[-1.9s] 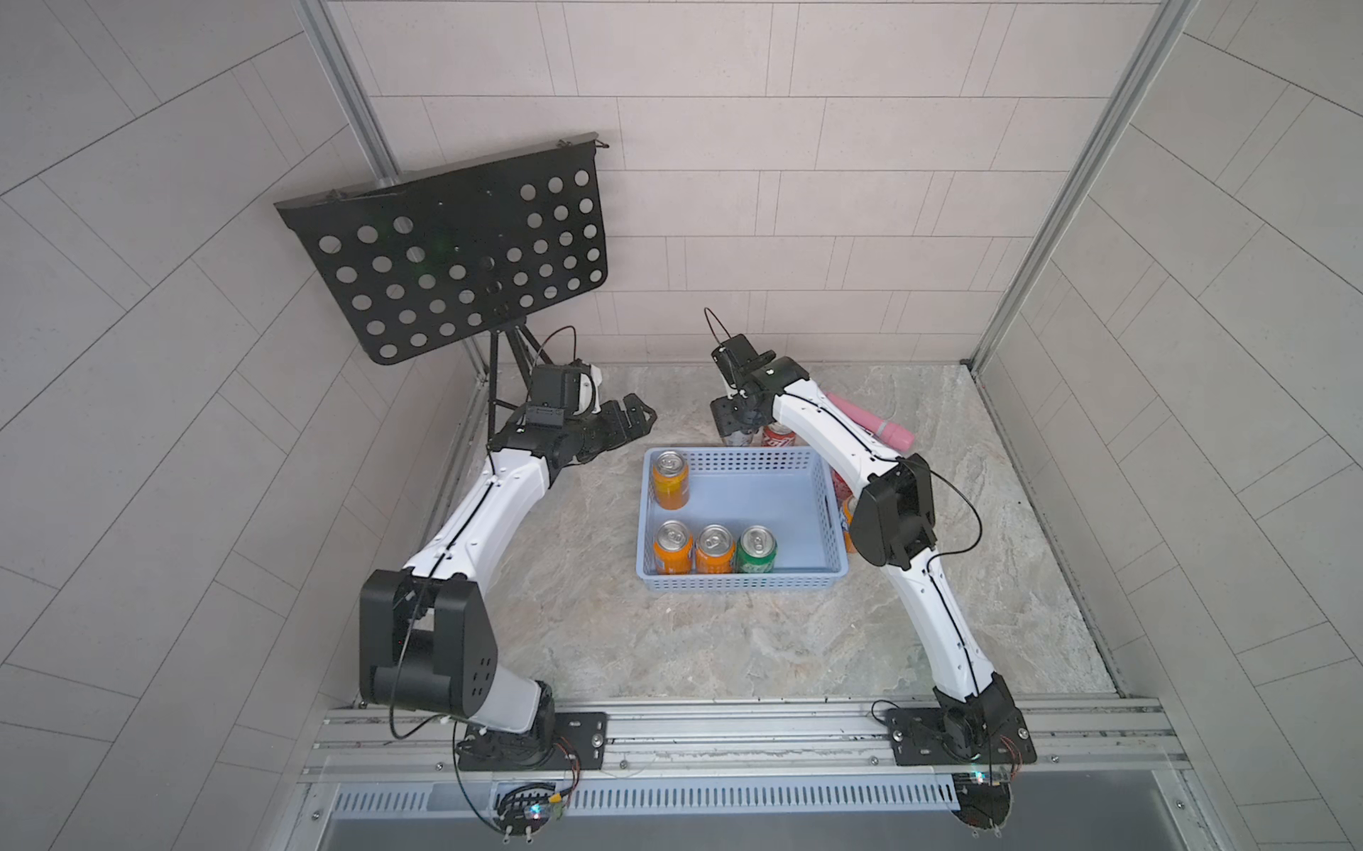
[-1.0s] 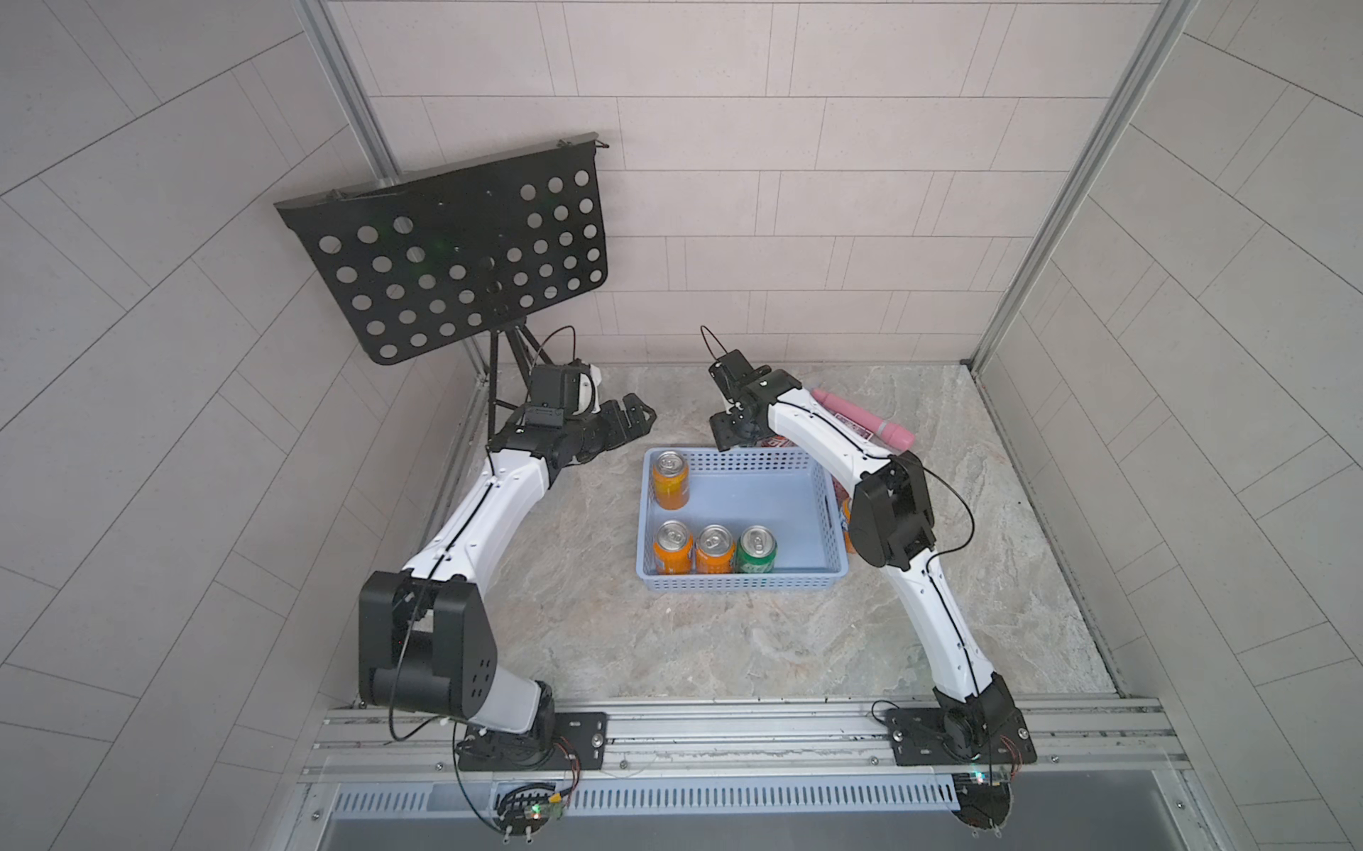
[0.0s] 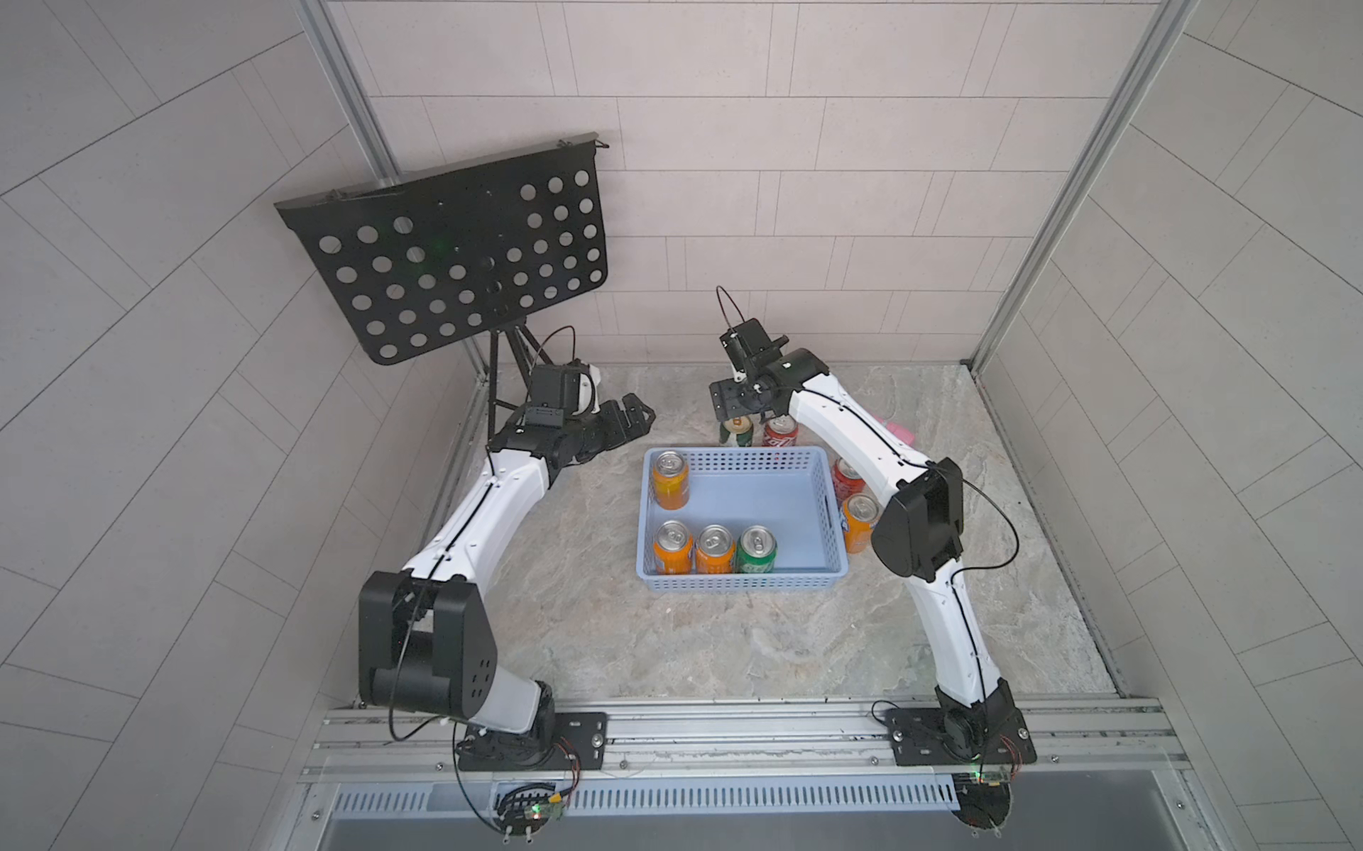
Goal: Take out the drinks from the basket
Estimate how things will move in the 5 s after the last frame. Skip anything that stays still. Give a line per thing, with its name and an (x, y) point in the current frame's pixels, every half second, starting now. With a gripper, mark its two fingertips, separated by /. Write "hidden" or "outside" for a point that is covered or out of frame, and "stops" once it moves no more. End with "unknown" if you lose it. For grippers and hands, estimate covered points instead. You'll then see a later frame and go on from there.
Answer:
yellow-orange can: (671, 479) (671, 479) (671, 479) (671, 479) (671, 479) (671, 479) (671, 479) (672, 480) (678, 482) (680, 459) (688, 422)
left gripper: (650, 423)/(637, 402) (641, 431)/(627, 407) (627, 443)/(614, 417) (634, 444)/(621, 421) (624, 440)/(609, 417) (619, 437)/(603, 414) (618, 435)/(600, 412) (618, 434)/(598, 411) (614, 435)/(595, 412) (610, 411)/(591, 388) (613, 399)/(593, 378)
right gripper: (718, 415)/(765, 408) (742, 427)/(785, 426) (765, 478)/(797, 496) (740, 500)/(769, 521) (686, 466)/(709, 491) (657, 468)/(690, 485) (651, 473)/(691, 484) (653, 478)/(691, 483) (661, 480)/(695, 481) (663, 457)/(697, 455) (671, 421)/(705, 418)

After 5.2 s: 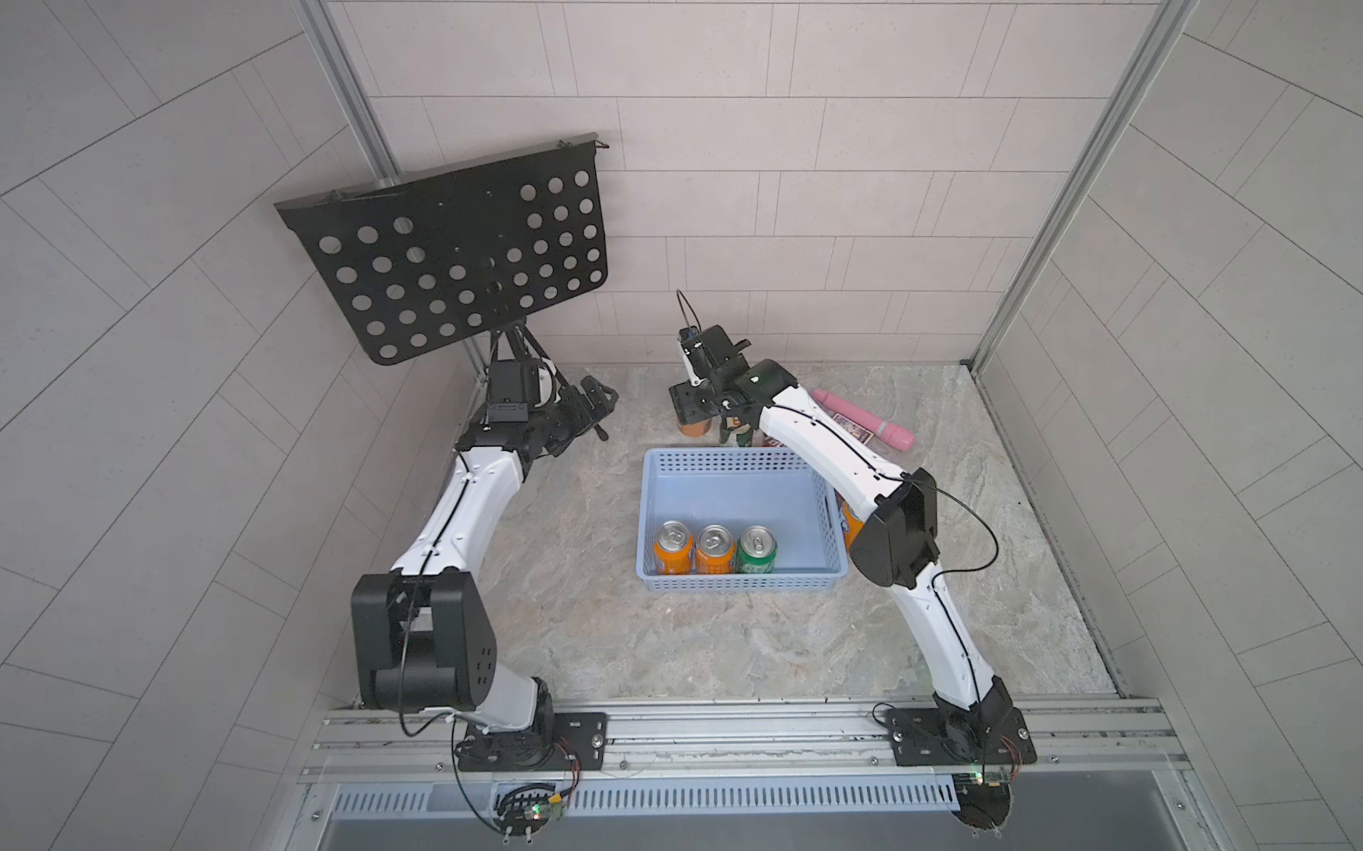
left gripper: (616, 402)/(594, 381) (620, 404)/(599, 382) (622, 404)/(601, 383) (622, 404)/(601, 383) (622, 404)/(601, 383) (623, 405)/(602, 384) (631, 413)/(611, 390) (638, 421)/(619, 398) (644, 430)/(626, 406) stops
right gripper: (675, 411)/(709, 406) (677, 422)/(711, 418) (676, 432)/(711, 428) (675, 436)/(711, 432) (672, 433)/(714, 429) (672, 430)/(722, 428) (713, 449)/(751, 463) (736, 483)/(768, 505) (742, 530)/(774, 555) (742, 549)/(772, 577) (738, 551)/(769, 581)

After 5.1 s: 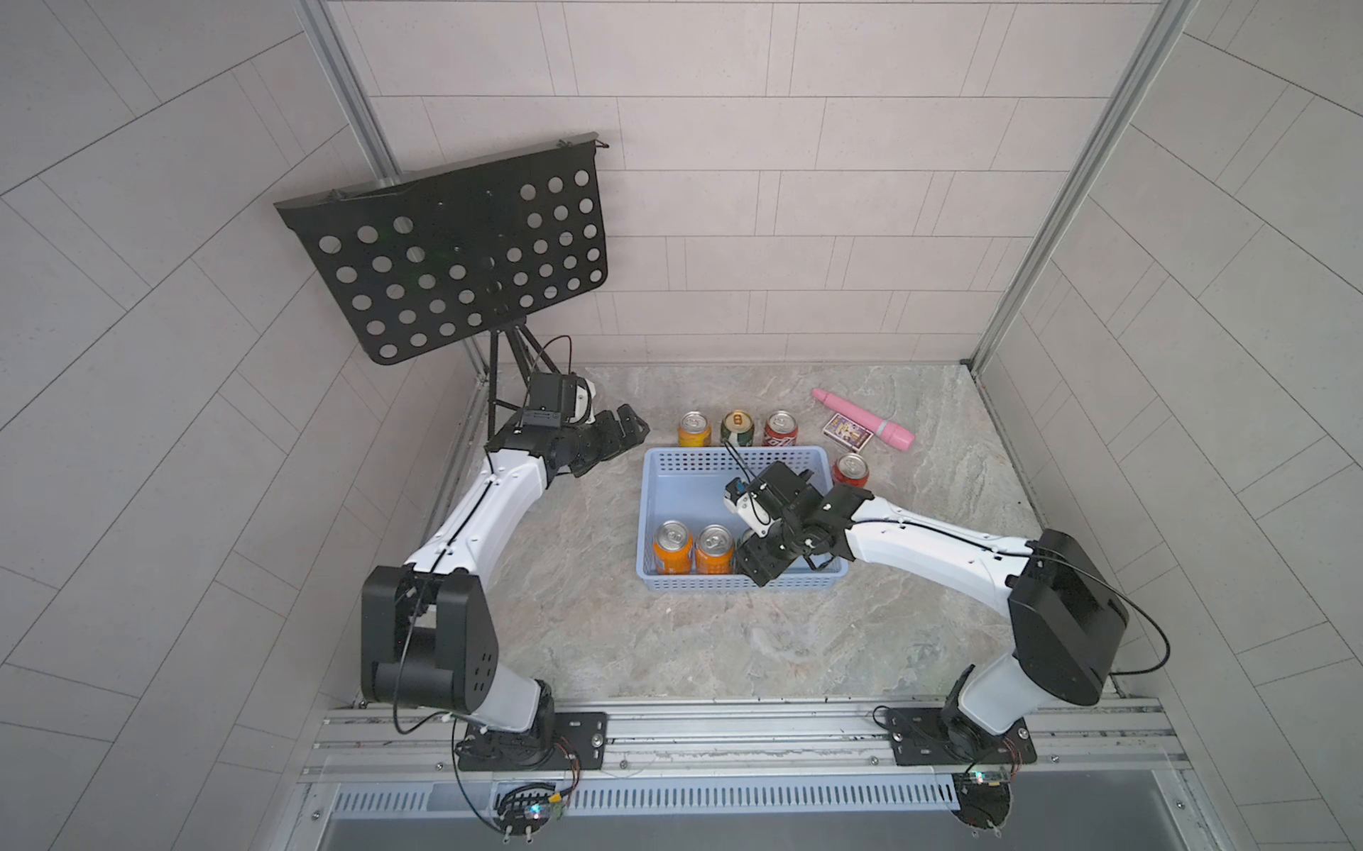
bright green can: (758, 551) (762, 551) (778, 529) (783, 544) (784, 571) (786, 597) (782, 606) stops
left gripper: (645, 432)/(628, 408) (645, 432)/(628, 408) (645, 432)/(628, 408) (648, 434)/(631, 410) (650, 437)/(635, 412) (653, 440)/(638, 414) (647, 482)/(632, 455) (640, 502)/(625, 473) (638, 500)/(623, 471) (633, 488)/(619, 460) (628, 476)/(615, 448)
right gripper: (737, 551)/(769, 581) (746, 549)/(772, 577) (765, 527)/(792, 553) (772, 544)/(800, 571) (775, 572)/(804, 602) (779, 601)/(808, 632) (772, 612)/(801, 644) (763, 614)/(792, 647) (755, 613)/(788, 647) (747, 585)/(783, 621) (736, 547)/(769, 581)

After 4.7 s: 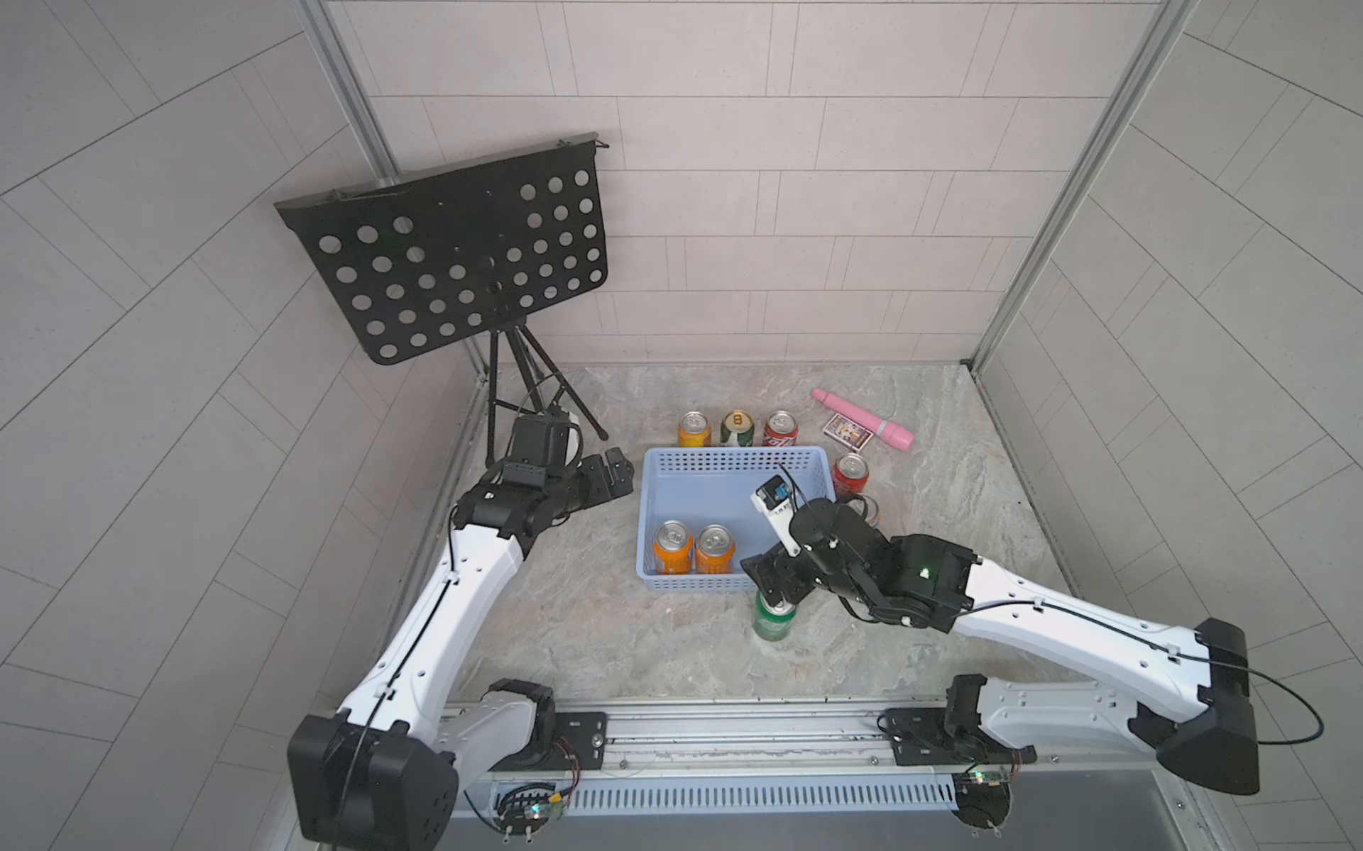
right gripper: (743, 566)/(782, 604) (730, 534)/(760, 566) (711, 538)/(741, 568) (703, 543)/(733, 572) (695, 547)/(725, 575) (695, 549)/(724, 576) (701, 549)/(726, 574) (711, 545)/(739, 570) (720, 536)/(747, 562) (723, 532)/(751, 558) (715, 559)/(745, 587)

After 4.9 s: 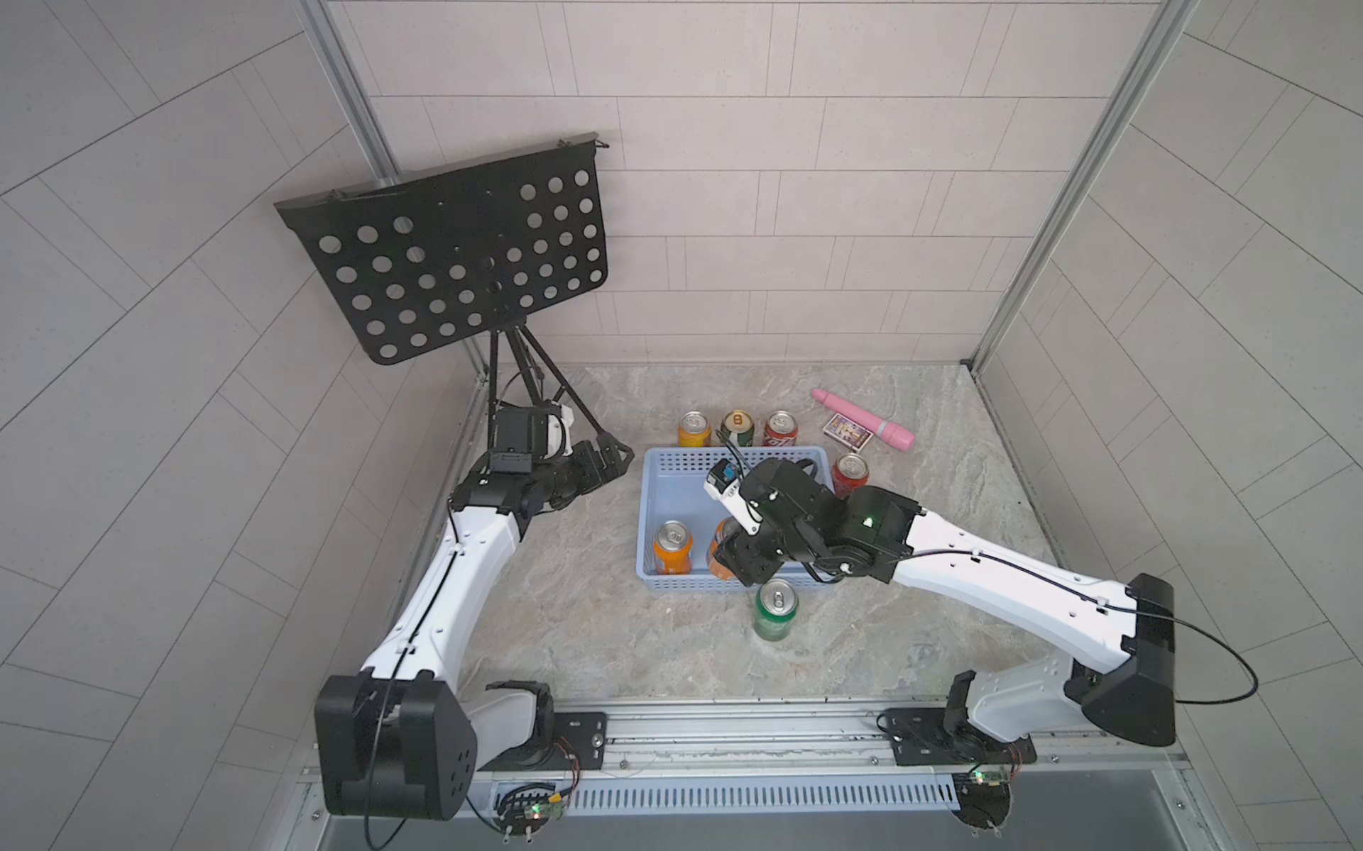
orange soda can: (728, 549) (718, 585) (718, 601) (721, 610) stops
left gripper: (630, 464)/(611, 438) (630, 464)/(611, 438) (630, 464)/(611, 438) (630, 464)/(611, 438) (630, 464)/(611, 438) (630, 464)/(611, 438) (628, 465)/(610, 439) (611, 469)/(595, 443) (594, 470)/(577, 444) stops
right gripper: (718, 551)/(747, 579) (705, 589)/(737, 619) (703, 607)/(733, 635) (703, 618)/(735, 644) (701, 621)/(736, 648) (698, 620)/(734, 650) (696, 608)/(732, 641) (681, 559)/(717, 592) (657, 527)/(691, 558) (643, 536)/(677, 566) (645, 547)/(677, 574)

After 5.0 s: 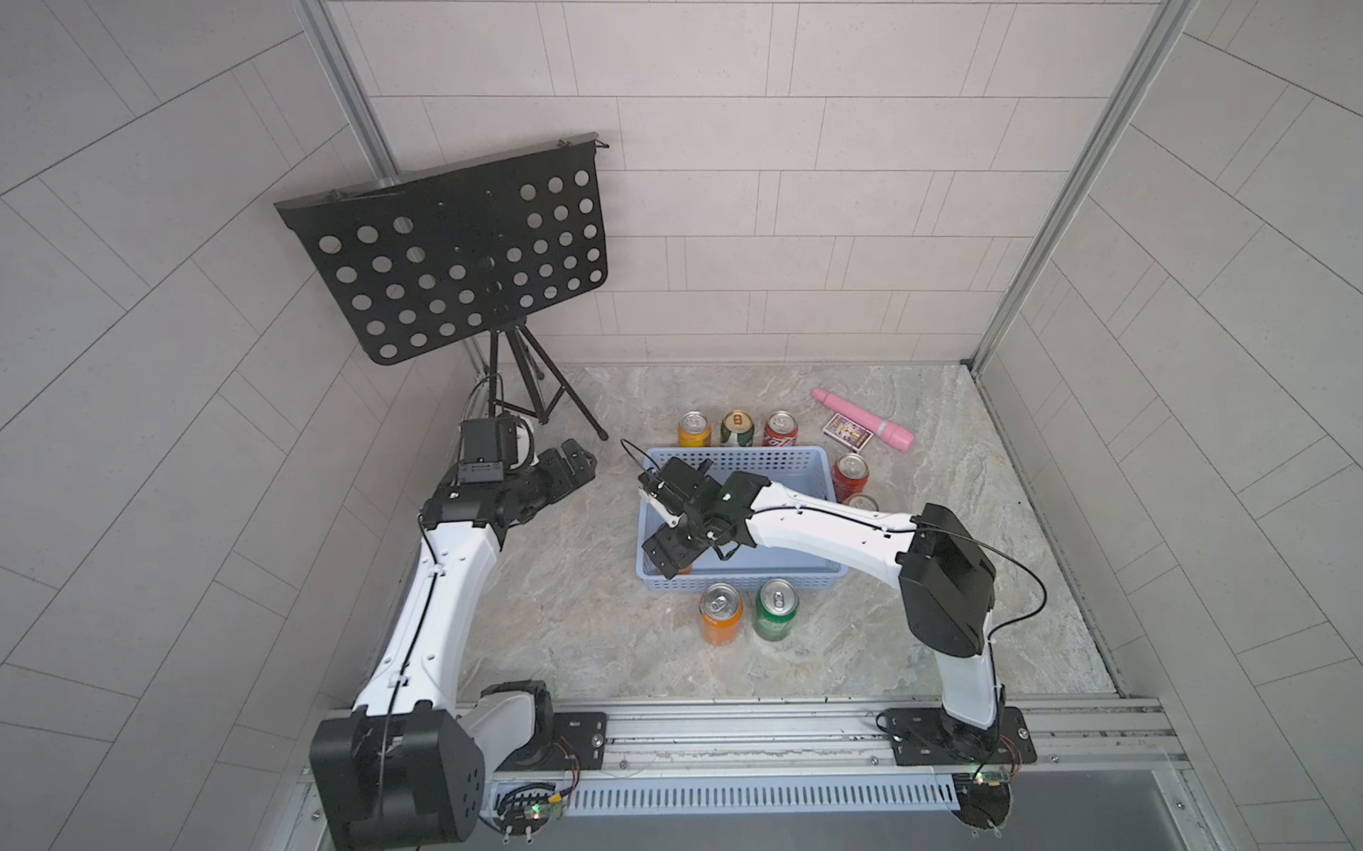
orange soda can: (673, 549) (675, 549) (682, 545) (657, 517) (624, 483) (620, 494) stops
left gripper: (594, 468)/(575, 443) (592, 468)/(573, 443) (582, 466)/(563, 441) (570, 469)/(549, 443) (558, 472)/(535, 447) (553, 471)/(529, 447) (549, 470)/(526, 447) (549, 470)/(526, 447) (549, 470)/(526, 447) (558, 474)/(534, 448) (548, 494)/(513, 486)
right gripper: (645, 547)/(677, 574) (652, 547)/(681, 571) (661, 540)/(688, 563) (636, 512)/(664, 535) (603, 479)/(633, 502) (599, 493)/(629, 515) (593, 501)/(624, 524) (590, 492)/(623, 518) (609, 451)/(638, 480) (734, 463)/(767, 493) (842, 486)/(905, 512)

